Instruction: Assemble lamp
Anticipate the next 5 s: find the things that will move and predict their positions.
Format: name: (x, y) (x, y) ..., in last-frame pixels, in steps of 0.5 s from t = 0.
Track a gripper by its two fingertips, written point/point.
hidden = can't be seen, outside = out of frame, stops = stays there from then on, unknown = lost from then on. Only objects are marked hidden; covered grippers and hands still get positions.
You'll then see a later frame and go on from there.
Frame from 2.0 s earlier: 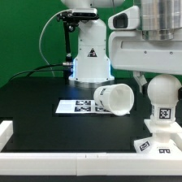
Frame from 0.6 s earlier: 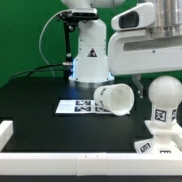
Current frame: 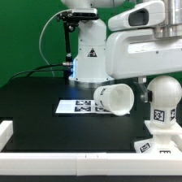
gripper: (151, 100)/(180, 95) (146, 98)/(180, 97) (151, 96)/(176, 100) (150, 96)/outside (151, 98)/outside (153, 101)/outside (155, 100)/outside (150, 99)/outside (147, 99)/outside (143, 98)/(180, 95) (152, 104)/(178, 97)

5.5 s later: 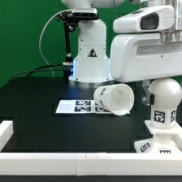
gripper: (152, 103)/(178, 98) (149, 100)/outside (153, 101)/(179, 104) (157, 101)/(178, 105) (148, 98)/outside (147, 100)/outside (151, 98)/(179, 94) (160, 99)/(180, 94) (160, 99)/(176, 94) (156, 99)/(180, 95) (148, 98)/(180, 96)

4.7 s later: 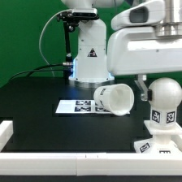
white lamp bulb: (165, 101) (162, 100) (168, 100) (174, 98) (171, 99) (167, 100) (165, 101) stops
white lamp base: (161, 141) (161, 140) (163, 140) (165, 138) (164, 140) (163, 141) stops
gripper: (152, 99)/outside (146, 97)/(180, 96) (149, 97)/(180, 99) (158, 97)/(180, 100) (150, 92)/outside (145, 78)/(180, 77) (141, 74)/(175, 72) (130, 55)/(164, 50) (126, 58)/(162, 55) (114, 65)/(148, 64) (112, 68)/(143, 67)

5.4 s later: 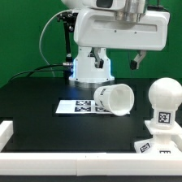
white lamp shade: (114, 99) (114, 99) (114, 99) (114, 99) (114, 99) (114, 99) (114, 99) (116, 97) (122, 92) (117, 88) (116, 87)
gripper: (102, 67)/(131, 68) (94, 69)/(123, 70) (96, 72)/(125, 75) (95, 84)/(123, 86) (94, 90)/(121, 92) (94, 90)/(120, 93) (92, 95)/(117, 97) (103, 96)/(107, 96) (110, 94)/(111, 94) (111, 95)/(112, 95) (113, 89)/(114, 89)

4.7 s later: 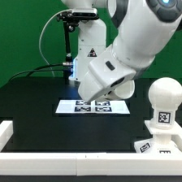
white lamp shade: (115, 87) (117, 87) (110, 89) (109, 89) (109, 89) (109, 90) (110, 90) (111, 91) (112, 90) (113, 89) (108, 88)
gripper: (107, 91)/(108, 91) (114, 90)/(115, 90) (114, 93)/(115, 92) (117, 93)/(118, 93) (117, 92)/(117, 92) (120, 86)/(120, 85) (120, 88)/(120, 87) (120, 88)/(120, 88) (122, 89)/(122, 88) (125, 90)/(125, 90) (120, 93)/(120, 93)

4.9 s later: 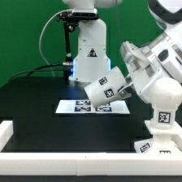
white lamp shade: (108, 88) (105, 89) (102, 93) (101, 100) (100, 106) (95, 109) (94, 110) (91, 109) (87, 109) (83, 108) (79, 108)
gripper: (122, 93)/(122, 92) (119, 96)/(118, 96) (115, 99)/(115, 98) (117, 104)/(116, 104) (119, 109)/(118, 108) (115, 107)/(114, 107) (119, 107)/(100, 107) (122, 104)/(98, 103) (134, 104)/(111, 103) (138, 95)/(115, 95) (138, 75)/(114, 77)

